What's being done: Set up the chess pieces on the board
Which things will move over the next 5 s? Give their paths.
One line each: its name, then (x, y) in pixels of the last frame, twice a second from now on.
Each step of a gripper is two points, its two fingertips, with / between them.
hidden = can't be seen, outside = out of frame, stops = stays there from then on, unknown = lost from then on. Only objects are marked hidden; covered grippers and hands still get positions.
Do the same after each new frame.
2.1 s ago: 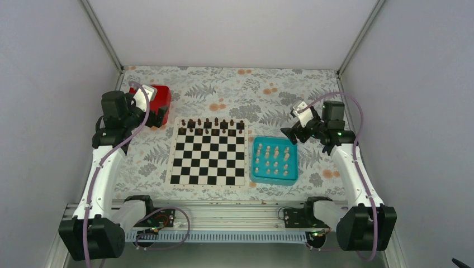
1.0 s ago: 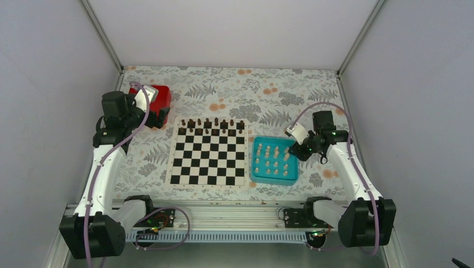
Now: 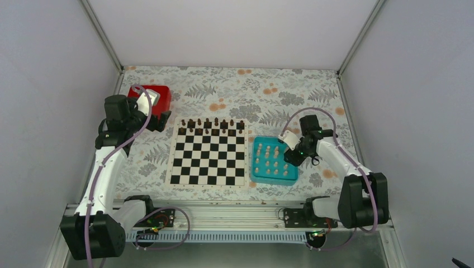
light wooden chess king: hidden hidden hidden (286, 156) hidden (218, 169) (213, 176) stops
robot's right gripper: (285, 160)/(291, 154) (285, 158)/(289, 153) (286, 156)/(288, 154) (286, 151)/(288, 149) (248, 139)/(249, 137) (217, 167)/(217, 165) (209, 174)/(209, 172) (211, 177)/(211, 174) (211, 177)/(211, 175) (213, 180)/(212, 169) (245, 148)/(248, 138)

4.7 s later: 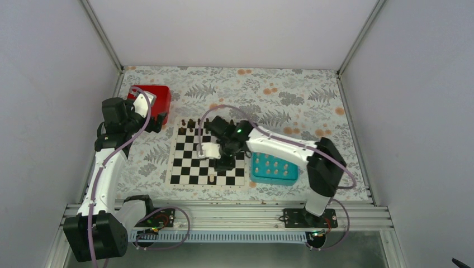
robot's right gripper: (216, 170)/(216, 158) (265, 150)/(269, 142) (277, 155)/(281, 149) (275, 156)/(279, 150) (276, 155)/(279, 150) (276, 155)/(278, 152) (276, 145)/(277, 143) (230, 146)/(230, 143) (203, 175)/(202, 172) (201, 177)/(201, 174) (202, 179)/(201, 177)

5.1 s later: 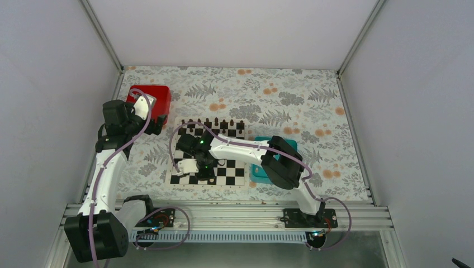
robot's right gripper: (202, 180)/(201, 176) (204, 171)/(203, 160) (262, 137)/(266, 127) (276, 156)/(281, 148) (276, 152)/(281, 145) (274, 150)/(278, 145) (275, 149)/(277, 146) (274, 150)/(277, 146) (274, 151)/(278, 146) (275, 149)/(276, 147) (268, 138)/(269, 136)

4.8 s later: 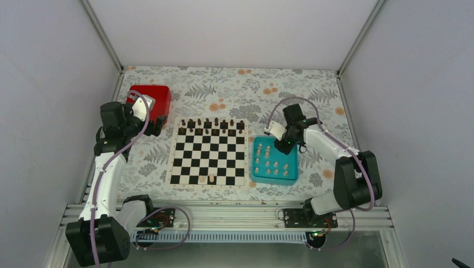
robot's right gripper: (276, 146)/(277, 145) (238, 146)/(238, 143) (223, 173)/(223, 170) (218, 180)/(218, 178) (218, 181)/(218, 179) (219, 183)/(219, 179) (223, 183)/(222, 173) (250, 155)/(254, 143) (281, 157)/(287, 146) (285, 154)/(292, 144) (284, 155)/(291, 146)

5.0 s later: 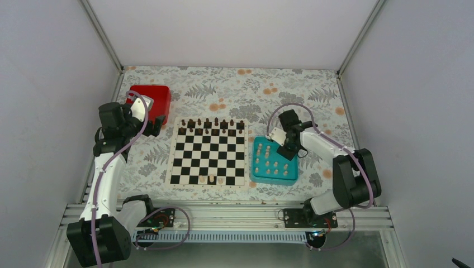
robot's right gripper: (284, 155)/(290, 146) (286, 153)/(289, 149) (283, 144)/(285, 142) (244, 158)/(244, 155) (231, 174)/(231, 171) (230, 180)/(230, 177) (230, 179)/(230, 177) (231, 178)/(231, 175) (232, 180)/(232, 177) (232, 184)/(231, 174) (246, 156)/(249, 144)

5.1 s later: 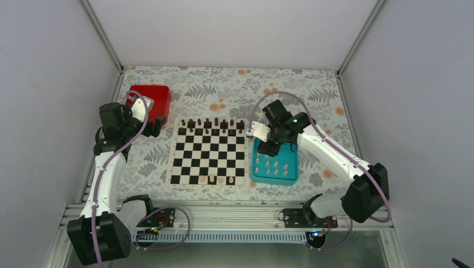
robot's right gripper: (259, 152)/(263, 140) (269, 159)/(273, 150) (266, 157)/(270, 149) (266, 156)/(268, 153) (254, 135)/(255, 132) (201, 154)/(201, 151) (192, 175)/(191, 173) (191, 178)/(190, 176) (186, 178)/(186, 175) (184, 179)/(183, 177) (185, 183)/(184, 175)

